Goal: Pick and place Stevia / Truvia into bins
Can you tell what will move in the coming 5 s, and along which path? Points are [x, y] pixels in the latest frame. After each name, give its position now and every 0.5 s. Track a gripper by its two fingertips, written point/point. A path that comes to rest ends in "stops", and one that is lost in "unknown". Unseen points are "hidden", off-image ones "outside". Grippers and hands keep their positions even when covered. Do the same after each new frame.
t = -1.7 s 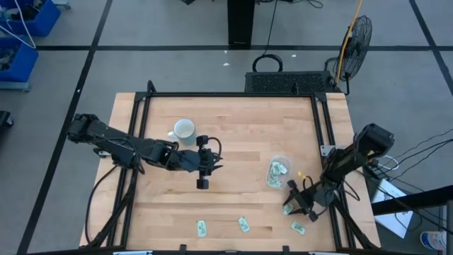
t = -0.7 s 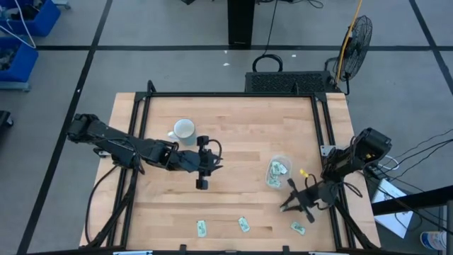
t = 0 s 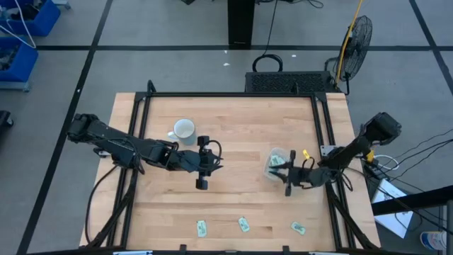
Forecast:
robot's left gripper: [223, 159]/[223, 165] [223, 159]/[223, 165] [223, 159]/[223, 166] [223, 162]/[223, 168] [223, 162]/[223, 168] [221, 165]/[220, 172] [204, 201]/[201, 207] [196, 223]/[193, 229] [205, 216]/[203, 221] stops
robot's right gripper: [268, 171]/[269, 168] [270, 164]/[271, 160] [270, 164]/[270, 161] [268, 165]/[269, 161] [269, 171]/[271, 162] [267, 187]/[266, 176] [255, 201]/[253, 189] [242, 213]/[240, 201] [239, 210]/[237, 198] [239, 209]/[238, 198] [240, 217]/[237, 205]

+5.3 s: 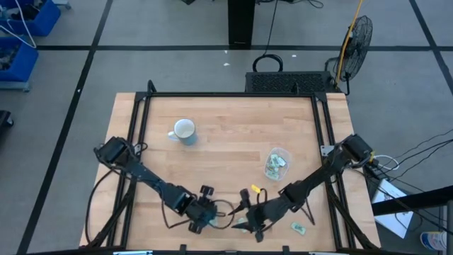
green sweetener packet: [213, 220] [219, 209] [225, 198] [228, 193] [229, 193] [229, 193] [230, 192] [230, 190] [230, 189] [231, 189] [245, 182]
robot's left gripper: [212, 208]/[210, 213] [221, 191]/[220, 196] [223, 185]/[224, 190] [225, 185]/[226, 189] [225, 183]/[226, 188] [225, 180]/[225, 185] [223, 176]/[224, 181] [224, 181]/[224, 186] stops
robot's right gripper: [232, 227]/[228, 215] [234, 217]/[231, 207] [232, 206]/[229, 197] [232, 202]/[230, 194] [233, 206]/[230, 199] [232, 204]/[229, 197] [232, 204]/[229, 197] [232, 204]/[229, 197] [231, 198]/[229, 191] [231, 187]/[230, 186] [229, 187]/[229, 187]

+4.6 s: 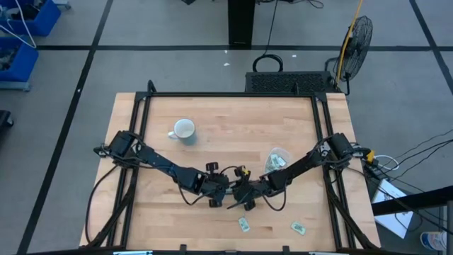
green sweetener packet: [231, 188] [248, 181] [266, 173] [273, 170] stops
green sweetener packet: [298, 228] [298, 228] [298, 228] [298, 228] [298, 228] hidden hidden hidden hidden hidden [286, 213]
robot's left gripper: [221, 181]/[222, 186] [223, 178]/[223, 183] [222, 177]/[222, 182] [222, 177]/[222, 182] [222, 176]/[222, 182] [222, 178]/[222, 183] [223, 178]/[223, 184] [224, 178]/[224, 183] [224, 177]/[224, 183] [225, 175]/[225, 181] [225, 171]/[226, 177]
robot's right gripper: [230, 186]/[230, 186] [229, 187]/[229, 187] [265, 154]/[265, 154] [278, 167]/[279, 165] [273, 174]/[275, 168] [283, 223]/[285, 217] [302, 236]/[306, 228] [303, 238]/[308, 230] [301, 235]/[305, 229] [301, 235]/[301, 235] [287, 211]/[287, 211]

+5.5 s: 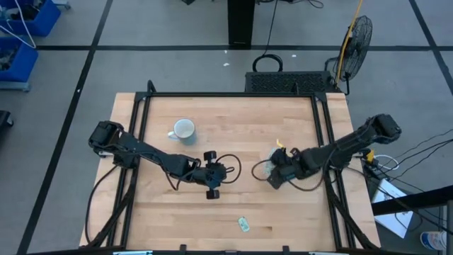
green sweetener packet: [243, 225] [243, 225] [243, 225] [243, 225] [243, 225] [243, 225] [243, 224] [242, 219] [239, 210] hidden [272, 165]
robot's left gripper: [225, 171]/[226, 177] [225, 172]/[225, 178] [223, 195]/[221, 201] [212, 200]/[210, 205] [206, 205]/[206, 211] [207, 206]/[206, 211] [208, 206]/[207, 212] [208, 206]/[207, 212] [208, 206]/[207, 212] [208, 206]/[206, 211] [210, 201]/[208, 207]
robot's right gripper: [276, 169]/[276, 169] [276, 166]/[279, 163] [250, 184]/[250, 179] [243, 218]/[241, 211] [243, 236]/[238, 226] [240, 232]/[236, 220] [241, 229]/[237, 218] [236, 222]/[234, 216] [233, 206]/[233, 205] [272, 157]/[273, 156] [271, 164]/[273, 158]

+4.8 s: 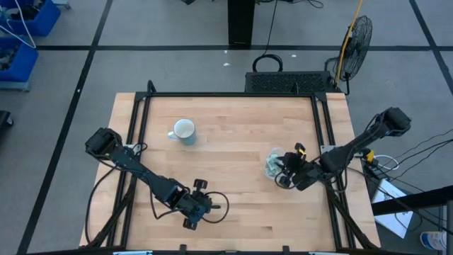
robot's left gripper: [209, 204]/[207, 209] [208, 189]/[207, 195] [195, 170]/[195, 176] [177, 154]/[177, 160] [177, 159]/[175, 165] [172, 154]/[171, 160] [177, 157]/[175, 163] stops
robot's right gripper: [275, 162]/[276, 158] [271, 158]/[273, 151] [278, 153]/[280, 146] [286, 170]/[284, 163] [290, 170]/[288, 163] [295, 169]/[293, 162] [292, 172]/[290, 165] stops

